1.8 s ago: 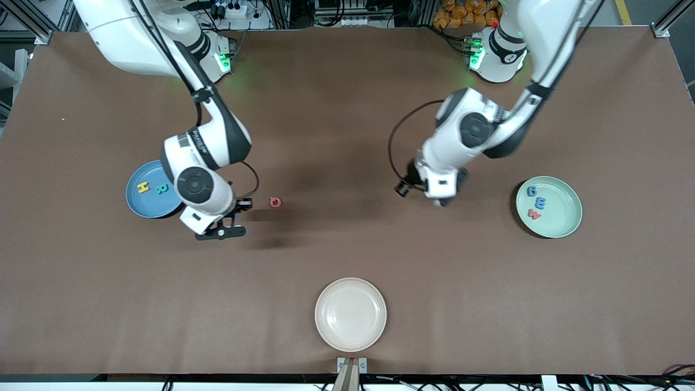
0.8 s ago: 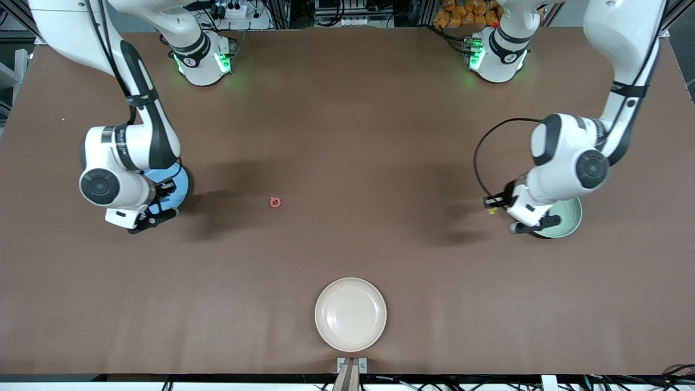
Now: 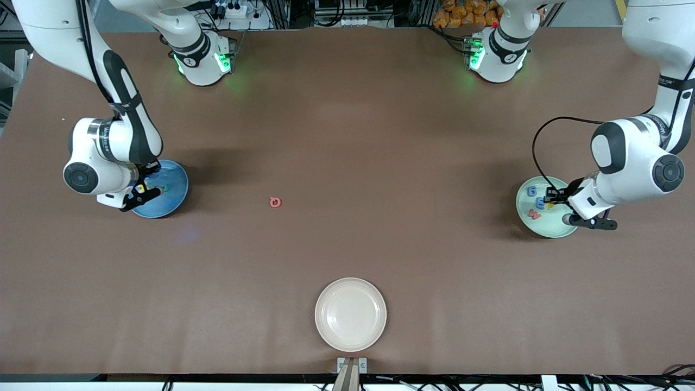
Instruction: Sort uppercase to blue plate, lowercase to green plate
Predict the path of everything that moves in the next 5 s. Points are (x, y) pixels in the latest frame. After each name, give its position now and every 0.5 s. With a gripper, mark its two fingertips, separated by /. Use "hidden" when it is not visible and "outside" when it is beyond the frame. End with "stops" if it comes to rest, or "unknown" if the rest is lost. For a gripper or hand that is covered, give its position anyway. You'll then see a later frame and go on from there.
robot's left gripper: (546, 201)/(553, 202) (558, 201)/(582, 206) (559, 179)/(595, 182) (582, 134)/(625, 136) (607, 124)/(656, 123) (617, 127)/(669, 127) (617, 127)/(670, 127) (616, 128)/(668, 128) (612, 131)/(664, 130) (610, 131)/(660, 131) (619, 132)/(670, 131)
robot's right gripper: (147, 174)/(156, 169) (147, 176)/(159, 170) (142, 180)/(159, 172) (125, 185)/(144, 177) (106, 185)/(128, 176) (152, 177)/(178, 171) (221, 177)/(246, 174) (260, 190)/(281, 188) (270, 193)/(289, 191) (263, 198)/(281, 196) (267, 199)/(284, 197)

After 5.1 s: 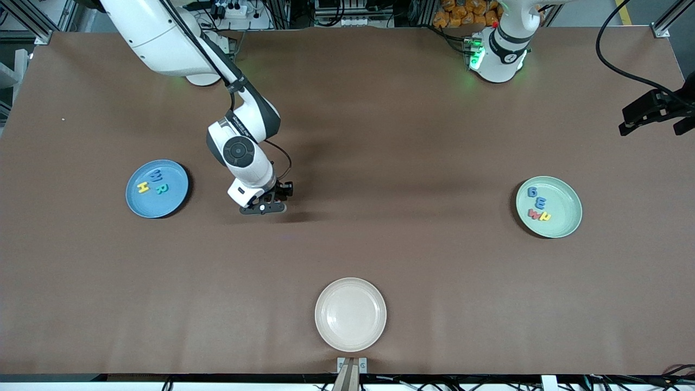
robot's left gripper: (621, 132)/(671, 131) (621, 132)/(671, 131) (622, 135)/(673, 133) (615, 147)/(663, 144) (599, 141)/(645, 139) (586, 137)/(633, 134) stops
robot's right gripper: (267, 199)/(285, 197) (270, 201)/(283, 200) (267, 203)/(278, 202) (238, 209)/(249, 207) (199, 206)/(210, 203) (166, 195)/(176, 190) (171, 179)/(180, 174) (168, 183)/(182, 175) (153, 193)/(177, 182) (113, 194)/(144, 184) (78, 174)/(118, 165)

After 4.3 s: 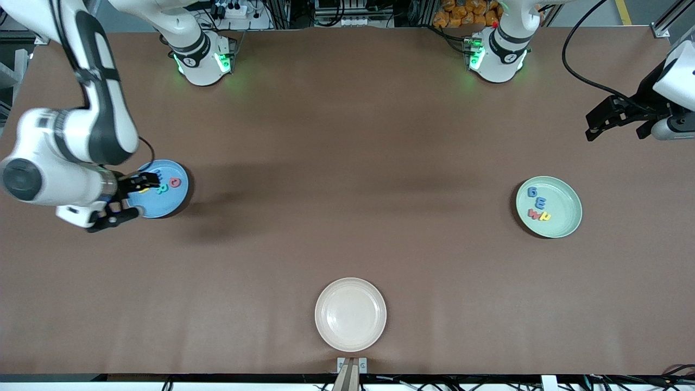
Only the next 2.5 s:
robot's right gripper: (128, 194)/(156, 184) (89, 184)/(127, 174) (64, 162)/(107, 154) (47, 139)/(94, 132) stops

